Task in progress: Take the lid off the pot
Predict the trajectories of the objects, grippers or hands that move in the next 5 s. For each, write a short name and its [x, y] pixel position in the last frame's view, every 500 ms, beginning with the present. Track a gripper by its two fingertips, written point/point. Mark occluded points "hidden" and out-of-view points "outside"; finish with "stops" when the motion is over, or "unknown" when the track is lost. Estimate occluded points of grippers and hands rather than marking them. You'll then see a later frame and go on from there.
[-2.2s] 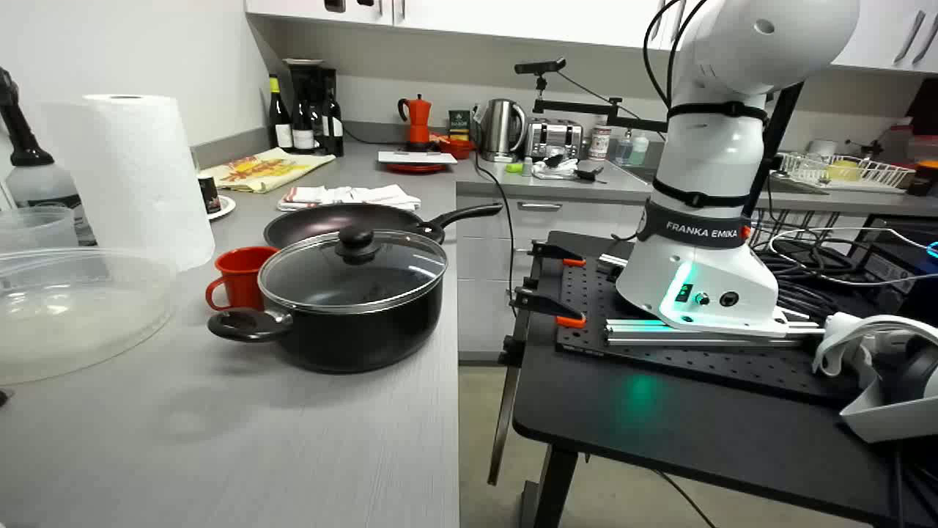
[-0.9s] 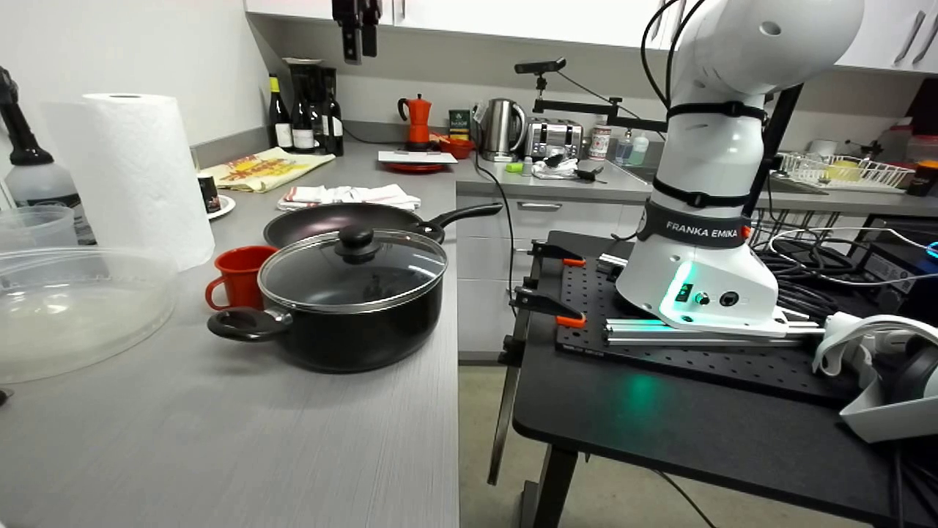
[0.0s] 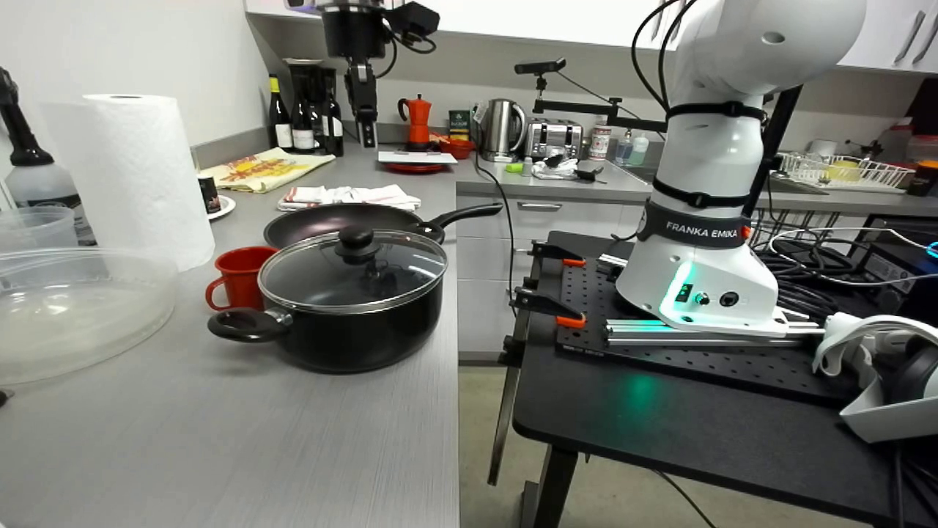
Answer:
glass lid with black knob: [352, 268] [352, 268] [352, 268] [352, 268] [352, 268] [352, 268] [352, 268] [351, 268] [350, 268] [352, 257] [353, 239]
gripper: [365, 144]/[370, 153] [351, 172]/[362, 183] [338, 204]/[352, 216] [337, 224]/[353, 236] [334, 226]/[350, 239] [340, 232]/[356, 246] [354, 237]/[371, 251] [355, 238]/[366, 247] [356, 238]/[365, 246] [358, 229]/[368, 238] [354, 200]/[364, 209]

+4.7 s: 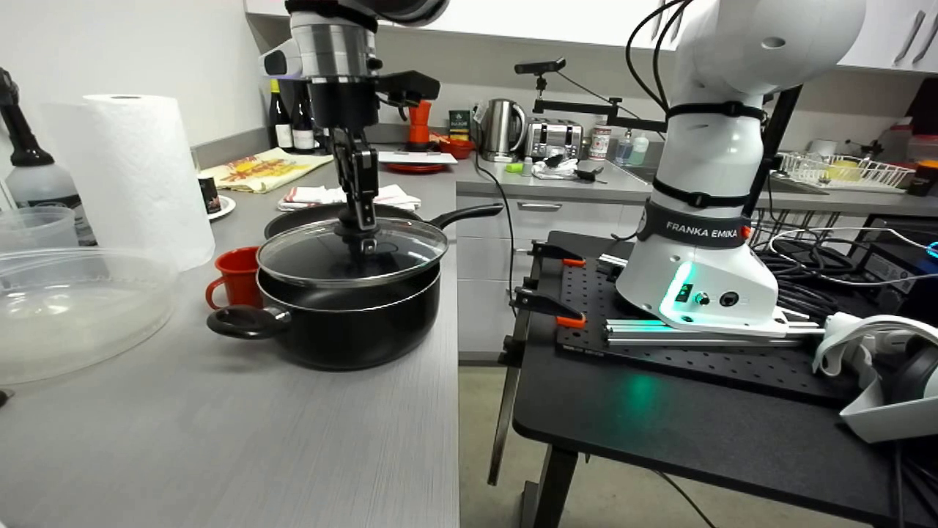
glass lid with black knob: [353, 251] [353, 233] [343, 250] [327, 272] [318, 286] [316, 292] [315, 298] [313, 313] [306, 340] [285, 381] [259, 425]
gripper: [357, 219]/[367, 228] [356, 199]/[367, 208] [346, 211]/[363, 220] [322, 232]/[345, 241] [307, 244]/[333, 253] [306, 244]/[332, 253] [308, 250]/[335, 260] [301, 259]/[333, 271] [300, 280]/[340, 293] [267, 321]/[314, 333] [240, 378]/[293, 388]

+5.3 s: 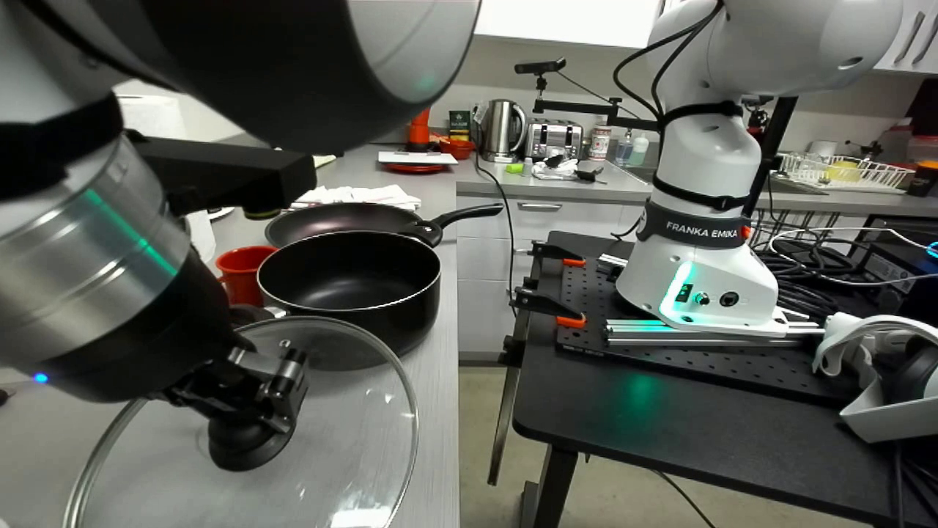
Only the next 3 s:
glass lid with black knob: [242, 450] [225, 469] [203, 475] [203, 477] [228, 472] [237, 468] [239, 468]
gripper: [226, 409]/[283, 418] [215, 435]/[273, 442] [182, 449]/[238, 458] [198, 448]/[248, 458] [229, 442]/[275, 452] [232, 428]/[287, 439] [199, 400]/[288, 420]

